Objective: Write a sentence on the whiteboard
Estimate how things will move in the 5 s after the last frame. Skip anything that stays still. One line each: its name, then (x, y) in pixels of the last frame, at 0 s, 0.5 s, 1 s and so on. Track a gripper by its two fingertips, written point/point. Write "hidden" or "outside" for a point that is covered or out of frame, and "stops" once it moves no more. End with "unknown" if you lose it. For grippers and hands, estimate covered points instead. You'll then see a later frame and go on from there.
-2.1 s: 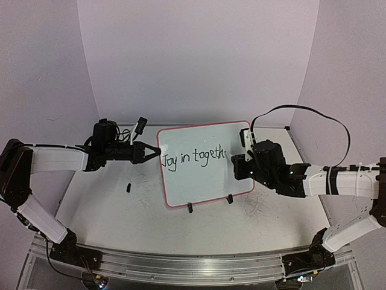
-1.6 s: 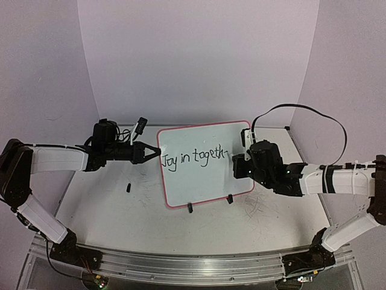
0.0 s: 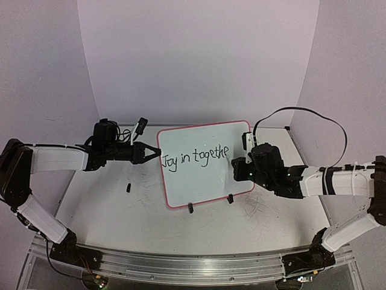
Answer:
white marker pen: (232, 162) (238, 156) (237, 155) (236, 156) (236, 159) (236, 161) (236, 160) (237, 156) stops
robot's right gripper: (233, 162)/(235, 162) (239, 156)/(240, 156) (237, 156)/(239, 156) (237, 155)/(238, 155) (237, 160)/(238, 160) (236, 161)/(238, 161) (237, 161)/(238, 161) (238, 155)/(239, 155) (242, 154)/(243, 154) (239, 154)/(241, 154) (239, 155)/(241, 155)

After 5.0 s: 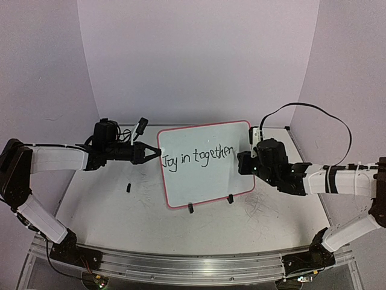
white marker pen: (238, 155) (239, 161) (239, 156) (240, 155) (241, 158) (242, 158) (243, 157) (245, 155) stops
robot's right gripper: (239, 155)/(241, 155) (240, 162)/(241, 162) (239, 156)/(241, 157) (241, 155)/(242, 155) (241, 160)/(243, 160) (244, 155)/(245, 155) (243, 157)/(244, 157) (246, 155)/(247, 156) (243, 155)/(244, 155) (244, 160)/(245, 160) (249, 153)/(251, 153)

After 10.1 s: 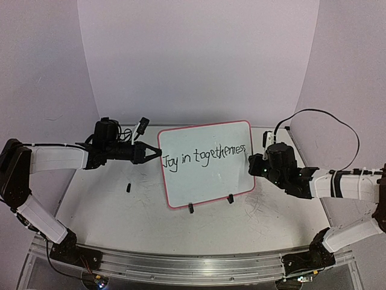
white marker pen: (250, 158) (250, 158) (256, 154) (265, 145) (267, 140) (259, 141) (254, 142) (254, 140) (234, 141) (215, 143) (203, 147)
black marker cap: (128, 188) (128, 188) (128, 188) (128, 188) (128, 188) (128, 188) (128, 188) (129, 186) (142, 157) (153, 135) (157, 144)
robot's left gripper: (161, 153)/(161, 153) (161, 153)/(161, 153) (161, 153)/(161, 153) (161, 153)/(161, 153) (154, 149)/(158, 151) (118, 159)/(132, 154) (123, 187)/(134, 185) (125, 188)/(130, 187) (119, 157)/(121, 157) (155, 143)/(156, 146) (161, 158)/(162, 160)
robot's right gripper: (250, 158)/(251, 158) (249, 158)/(251, 159) (254, 156)/(256, 157) (255, 157)/(256, 157) (270, 141)/(271, 141) (258, 142)/(259, 142) (255, 141)/(256, 141) (256, 140)/(257, 140) (251, 135)/(252, 135) (210, 144)/(211, 143) (189, 150)/(189, 150)

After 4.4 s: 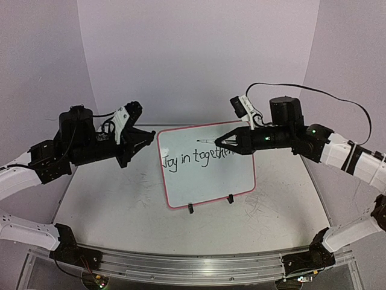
white marker pen: (217, 142) (204, 146) (192, 150) (183, 154) (181, 158) (180, 163) (190, 164) (220, 158) (284, 147) (276, 178) (264, 187)
black marker cap: (153, 134) (156, 142) (160, 151) (162, 157) (161, 159) hidden hidden (209, 156) (278, 144) (272, 178) (266, 193)
robot's left gripper: (151, 137)/(152, 139) (161, 157)/(162, 160) (160, 158)/(161, 161) (160, 159)/(160, 161) (160, 161)/(160, 164) (165, 170)/(165, 173) (179, 181)/(179, 182) (136, 134)/(149, 153) (119, 128)/(143, 138) (127, 129)/(151, 136) (119, 103)/(147, 109)
robot's right gripper: (216, 143)/(217, 142) (190, 147)/(190, 147) (184, 154)/(185, 154) (183, 155)/(184, 155) (178, 159)/(178, 159) (175, 169)/(176, 169) (162, 188)/(163, 189) (221, 154)/(222, 154) (281, 157)/(282, 157) (275, 173)/(281, 176) (294, 129)/(313, 138)

